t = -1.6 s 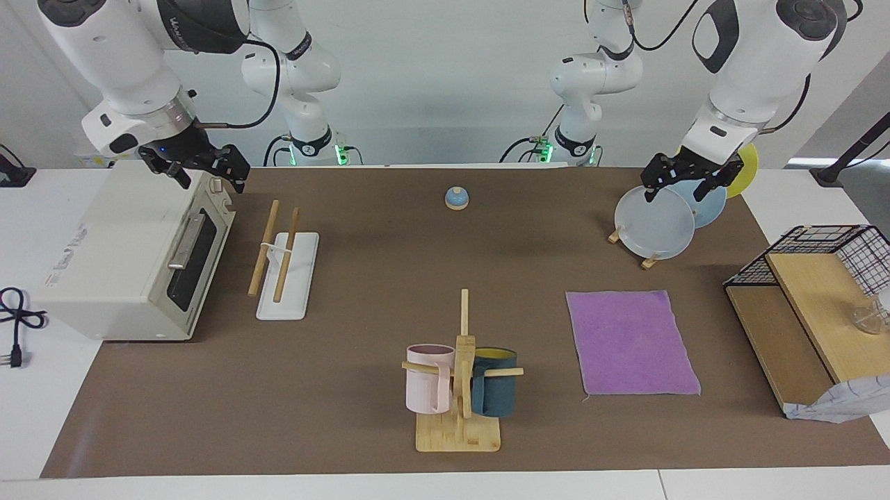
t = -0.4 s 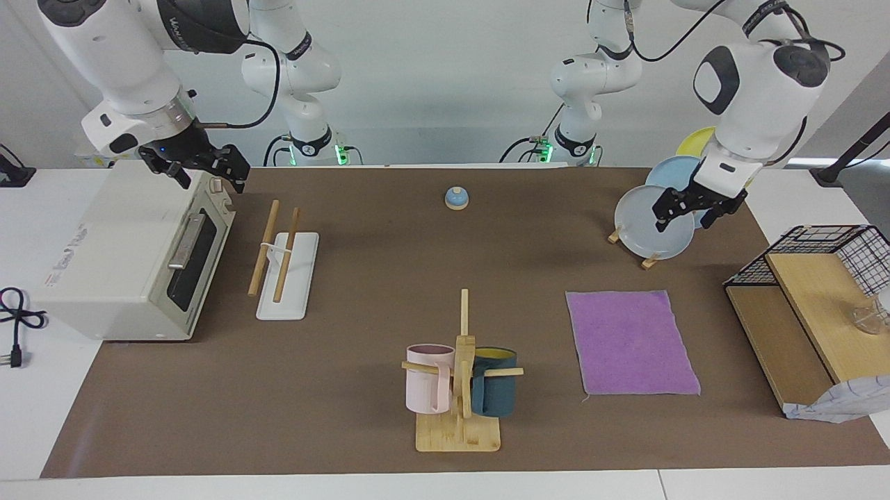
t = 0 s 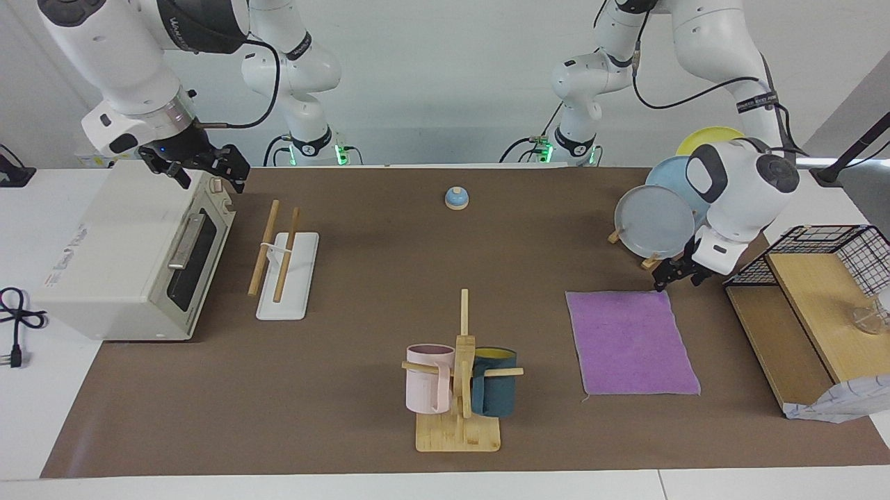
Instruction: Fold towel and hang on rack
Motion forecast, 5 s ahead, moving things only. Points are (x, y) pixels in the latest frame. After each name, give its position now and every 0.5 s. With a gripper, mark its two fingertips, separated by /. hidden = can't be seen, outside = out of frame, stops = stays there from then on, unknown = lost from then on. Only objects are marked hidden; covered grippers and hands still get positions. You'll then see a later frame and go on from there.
purple and grey towel: (631, 342) (631, 342) (631, 342) (631, 342) (631, 342) (631, 342) (629, 341) (611, 341) (585, 335) stops
robot's left gripper: (660, 287)/(695, 281) (663, 310)/(686, 303) (662, 305)/(680, 299) (661, 303)/(673, 299) (664, 302)/(668, 301) (666, 301)/(666, 301) (658, 295)/(659, 295) (558, 287)/(558, 287) (557, 293)/(561, 294) (576, 293)/(609, 295) (581, 306)/(612, 308)

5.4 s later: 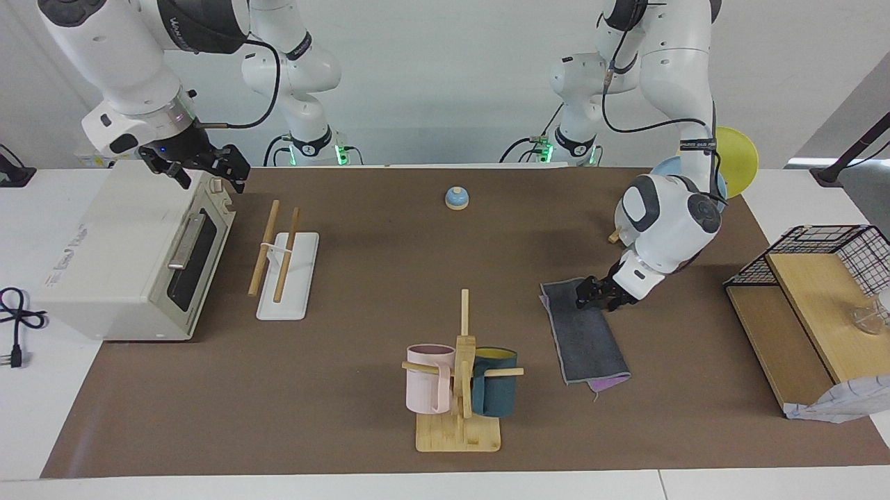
purple and grey towel: (585, 335) (585, 335) (585, 335) (588, 332) (581, 288) (549, 275) (508, 244) (489, 234) stops
robot's left gripper: (580, 309)/(607, 310) (582, 310)/(601, 311) (589, 312)/(590, 312) (593, 305)/(594, 305) (583, 274)/(583, 274) (546, 246)/(546, 246) (516, 226)/(515, 226) (496, 218)/(495, 218) stops
robot's right gripper: (192, 185)/(242, 188) (210, 186)/(257, 188) (219, 193)/(265, 193) (259, 193)/(293, 199) (292, 193)/(313, 206) (364, 191)/(376, 209) (414, 167)/(419, 193) (449, 162)/(453, 188) (461, 189)/(465, 216) (464, 207)/(470, 230) (472, 221)/(475, 229)

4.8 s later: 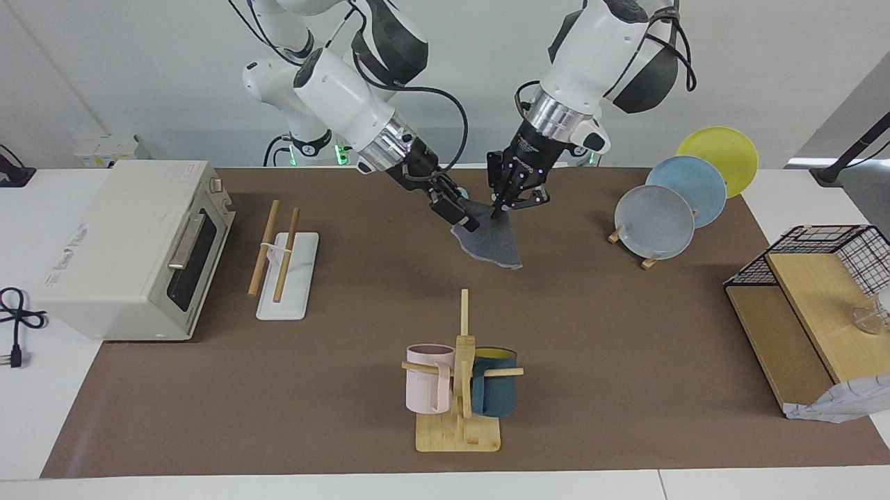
purple and grey towel: (488, 236) (488, 237) (474, 246) (400, 250) (303, 261) (271, 261) (269, 261) (275, 264) stops
robot's left gripper: (496, 218)/(495, 217) (496, 218)/(495, 217) (505, 226)/(483, 206) (540, 244)/(519, 213) (622, 269)/(612, 238) (654, 264)/(669, 243) (663, 243)/(703, 234) (650, 213)/(695, 209) (639, 212)/(682, 210) (645, 217)/(689, 215) (643, 219)/(687, 219)
robot's right gripper: (470, 213)/(474, 228) (473, 224)/(474, 225) (470, 221)/(471, 221) (386, 235)/(387, 235) (282, 243)/(283, 243) (224, 237)/(225, 237) (218, 233)/(220, 233) (203, 231)/(232, 231) (185, 226)/(235, 226) (176, 199)/(229, 200) (174, 189)/(228, 189)

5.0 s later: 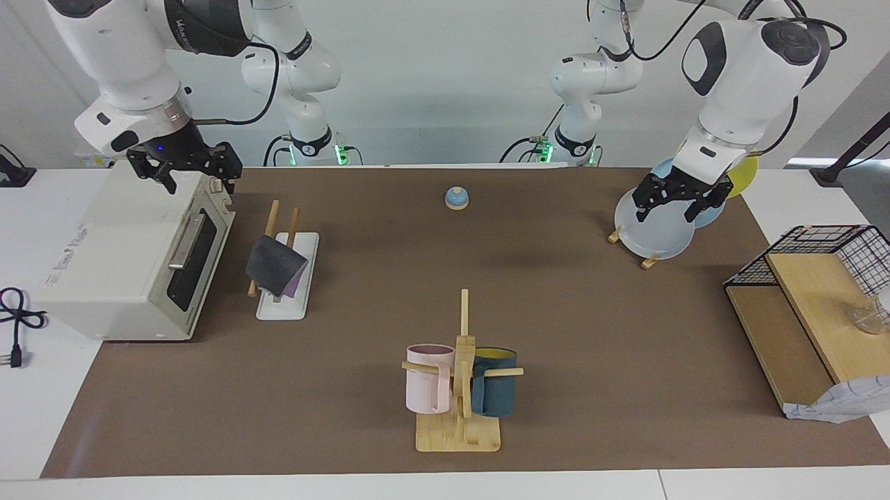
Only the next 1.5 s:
robot's right gripper: (175, 189)/(228, 189) (163, 190)/(217, 191) (155, 192)/(209, 194) (156, 192)/(210, 194)

